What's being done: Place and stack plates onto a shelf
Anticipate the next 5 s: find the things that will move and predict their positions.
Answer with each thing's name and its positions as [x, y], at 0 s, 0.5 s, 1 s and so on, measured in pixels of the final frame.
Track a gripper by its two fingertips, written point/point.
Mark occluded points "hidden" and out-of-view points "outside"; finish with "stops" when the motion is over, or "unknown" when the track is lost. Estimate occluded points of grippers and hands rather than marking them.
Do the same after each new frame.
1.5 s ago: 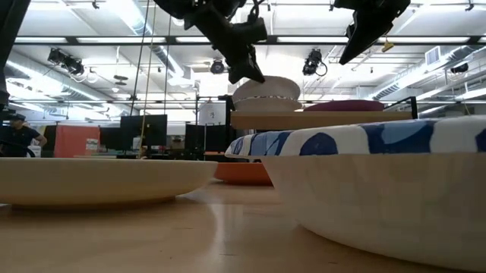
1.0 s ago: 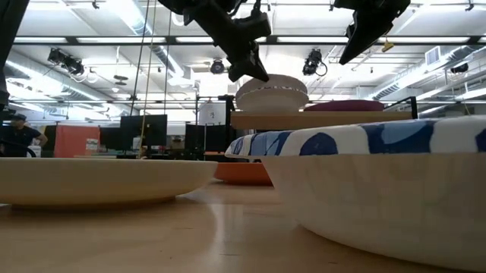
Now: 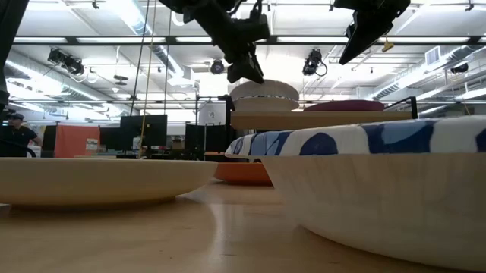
robot's left gripper: [261, 76]/[261, 81] [260, 69]/[261, 76] [267, 62]/[267, 70] [260, 49]/[261, 56] [224, 38]/[224, 39] [165, 38]/[164, 30] [116, 69]/[115, 62] [84, 131]/[86, 128] [76, 165]/[81, 163] [71, 178]/[77, 176] [76, 176]/[77, 176]
robot's right gripper: [344, 60]/[341, 64] [344, 60]/[341, 64] [344, 61]/[341, 64] [343, 60]/[341, 63] [341, 46]/[337, 50] [336, 44]/[331, 48] [333, 52]/[328, 56] [327, 51]/[322, 55] stops

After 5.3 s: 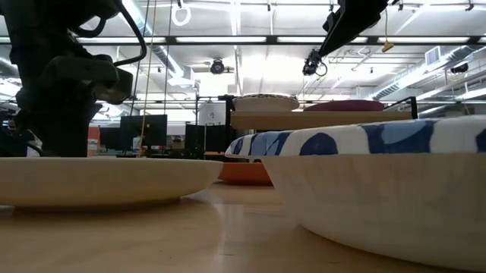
cream plate: [95, 181] [142, 126] [189, 71] [213, 54] [224, 50] [233, 45] [237, 45] [243, 45] [256, 41] [275, 45] [301, 61]
robot's left gripper: [80, 174]/[80, 173] [126, 127]/[127, 126] [159, 53]/[159, 53] [179, 37]/[179, 37] [186, 35]/[186, 35] [199, 24]/[199, 24] [199, 24]/[200, 24] [201, 25]/[203, 25] [201, 36]/[209, 36] [204, 43]/[213, 42] [204, 43]/[213, 42]
robot's right gripper: [325, 50]/[321, 54] [297, 22]/[295, 28] outside/[278, 3] outside [272, 7]/[276, 13] [263, 36]/[267, 39] [265, 35]/[266, 36] [266, 36]/[266, 37] [274, 36]/[275, 37] [308, 30]/[309, 30] [349, 43]/[350, 44]

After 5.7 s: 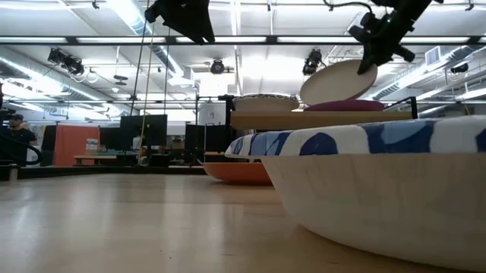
cream plate: [339, 83] [339, 90] [339, 93] [339, 94] [340, 97] [341, 99] stops
robot's left gripper: [204, 43]/[213, 42] [204, 43]/[213, 42] [204, 43]/[213, 42] [204, 43]/[213, 42] [204, 43]/[213, 42] [204, 43]/[213, 42] [204, 43]/[213, 42] [204, 43]/[213, 42] [209, 48]/[216, 41] [207, 42]/[215, 33] [213, 33]/[220, 22]
robot's right gripper: [358, 74]/[359, 75] [358, 84]/[359, 84] [357, 86]/[360, 87] [357, 86]/[360, 87] [354, 86]/[363, 89] [353, 86]/[364, 90] [353, 85]/[364, 90] [354, 86]/[365, 91] [353, 88]/[364, 92] [347, 83]/[356, 89] [342, 56]/[344, 67]

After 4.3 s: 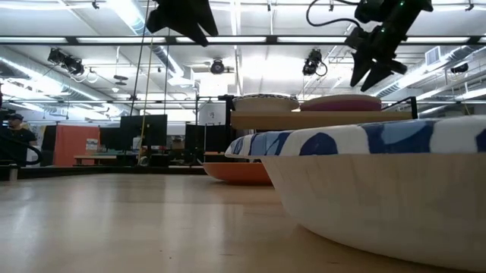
blue patterned paper bowl: [406, 188] [406, 188] [406, 188] [406, 188] [406, 188] [406, 188] [406, 188] [404, 185] [399, 177] [356, 148] [296, 88]
robot's left gripper: [208, 45]/[216, 36] [209, 37]/[216, 28] [214, 32]/[221, 21] stops
robot's right gripper: [350, 86]/[360, 91] [342, 72]/[348, 80] [349, 31]/[348, 48] outside/[366, 5] [379, 31]/[365, 52] [376, 95]/[355, 108] [365, 158]/[348, 160] [377, 184]/[357, 185] [367, 183]/[361, 184] [342, 128]/[341, 129] [301, 81]/[301, 82]

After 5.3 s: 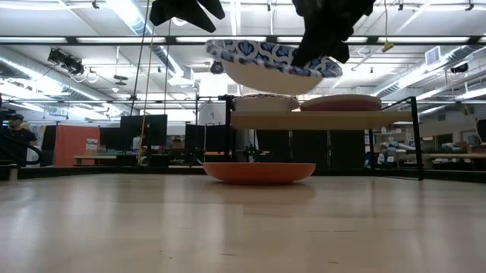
blue patterned paper bowl: [273, 66] [266, 59] [264, 49] [260, 45] [257, 45] [259, 46] [267, 44] [275, 43] [277, 49] [270, 67] [263, 84]
robot's left gripper: [215, 30]/[222, 19] [215, 30]/[222, 19] [215, 30]/[223, 19] [215, 30]/[222, 19] [218, 26]/[219, 25] [219, 25]/[219, 25] [224, 21]/[224, 21] [249, 27]/[249, 27] [238, 48]/[238, 48] [227, 62]/[227, 62] [231, 80]/[231, 80]
robot's right gripper: [293, 69]/[293, 69] [287, 62]/[287, 63] [291, 64]/[292, 64] [281, 54]/[281, 54] [280, 52]/[281, 54] [279, 49]/[282, 56] [320, 19]/[321, 27] outside outside outside/[391, 9] outside/[389, 9]

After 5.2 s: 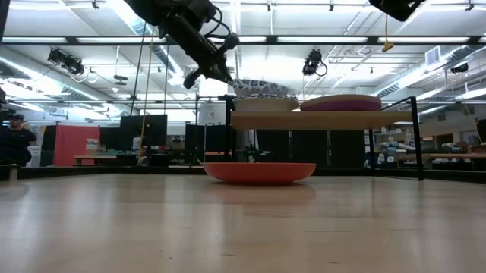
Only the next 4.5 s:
blue patterned paper bowl: [260, 91] [264, 96] [264, 96] [263, 98] [262, 98] [264, 94] [264, 99] stops
robot's left gripper: [233, 84]/[233, 84] [233, 87]/[233, 86] [232, 87]/[233, 87] [229, 89]/[236, 84] [228, 90]/[237, 83] [235, 88]/[243, 80] [224, 100]/[234, 92] [230, 91]/[239, 83] [227, 57]/[235, 48] [206, 20]/[210, 6]

